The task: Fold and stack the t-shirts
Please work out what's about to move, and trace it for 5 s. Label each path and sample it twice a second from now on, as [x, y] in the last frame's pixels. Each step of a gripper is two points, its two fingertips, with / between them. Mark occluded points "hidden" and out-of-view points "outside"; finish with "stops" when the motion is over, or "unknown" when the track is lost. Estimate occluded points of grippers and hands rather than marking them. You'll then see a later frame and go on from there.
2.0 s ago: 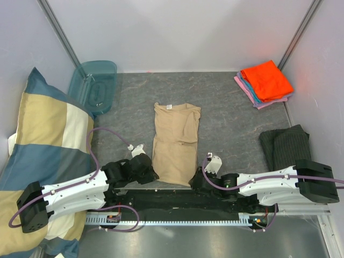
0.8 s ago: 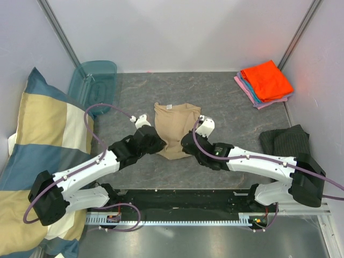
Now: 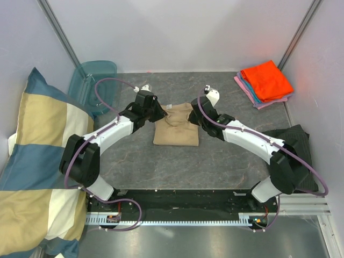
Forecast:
tan t-shirt: [176, 125] [177, 124] [177, 122] [177, 121] [177, 121] [177, 121] [177, 121] [177, 121] [177, 122] [175, 126] [175, 138]
robot's left gripper: [166, 114]/[166, 114] [165, 111]/[166, 110] [162, 110]/[163, 110] [140, 108]/[152, 99] [149, 132]/[162, 125] [150, 136]/[162, 129] [168, 151]/[181, 147] [175, 147]/[189, 143] [170, 138]/[183, 132] [155, 131]/[167, 123] [155, 127]/[167, 120]
robot's right gripper: [192, 115]/[192, 115] [194, 111]/[194, 111] [196, 106]/[198, 107] [209, 97]/[219, 101] [198, 120]/[208, 123] [196, 122]/[206, 124] [185, 96]/[194, 97] [183, 94]/[192, 95] [186, 110]/[195, 111] [183, 131]/[191, 133] [192, 152]/[203, 154]

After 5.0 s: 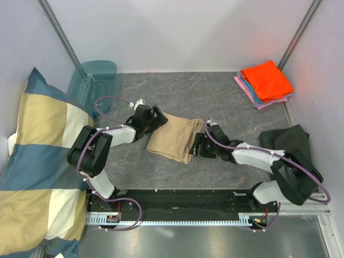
robot's left gripper: [154, 127]/[167, 120] [154, 133]/[166, 125] [159, 140]/[171, 134] [157, 146]/[170, 140] [158, 146]/[170, 139] [159, 145]/[171, 138] [159, 145]/[171, 138] [159, 145]/[171, 138] [155, 146]/[168, 139] [154, 142]/[168, 137] [154, 140]/[168, 136]
robot's right gripper: [190, 152]/[201, 154] [197, 143]/[210, 145] [185, 133]/[197, 134] [177, 142]/[188, 142] [185, 143]/[196, 144] [200, 137]/[213, 138] [208, 133]/[221, 137] [197, 131]/[208, 134] [195, 131]/[205, 134] stops

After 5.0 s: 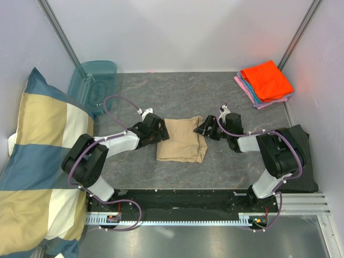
tan t-shirt: [182, 140] [182, 140] [182, 140] [180, 141] [179, 142] [180, 140] [195, 122] [214, 98] [227, 83] [238, 72] [246, 68]
robot's left gripper: [154, 140]/[168, 136] [154, 139]/[169, 137] [155, 139]/[170, 137] [156, 139]/[170, 137] [156, 139]/[170, 137] [148, 142]/[166, 140] [141, 135]/[159, 132] [137, 139]/[155, 137] [140, 142]/[158, 140] stops
robot's right gripper: [195, 132]/[204, 134] [195, 132]/[204, 134] [191, 134]/[200, 136] [184, 141]/[193, 143] [183, 143]/[184, 144] [184, 144]/[184, 144] [202, 119]/[202, 119] [224, 98]/[224, 98] [235, 81]/[235, 81] [239, 71]/[239, 71] [248, 68]/[248, 68]

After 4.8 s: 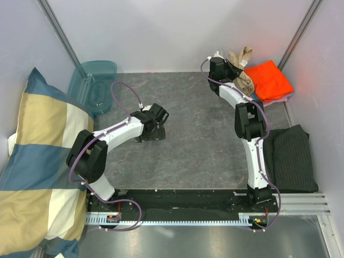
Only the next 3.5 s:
tan t-shirt: [242, 71] [249, 64] [267, 67] [275, 76] [274, 81] stops
robot's left gripper: [142, 141]/[160, 139] [142, 141]/[160, 138] [144, 139]/[161, 137] [146, 140]/[163, 138] [147, 141]/[164, 138] [144, 133]/[162, 130] [131, 132]/[149, 128] [120, 140]/[137, 136]
robot's right gripper: [244, 71]/[244, 71] [252, 62]/[252, 62] [269, 68]/[269, 68] [268, 77]/[281, 74] [272, 72]/[287, 71] [252, 70]/[272, 75] [236, 117]/[255, 122] [235, 132]/[252, 137]

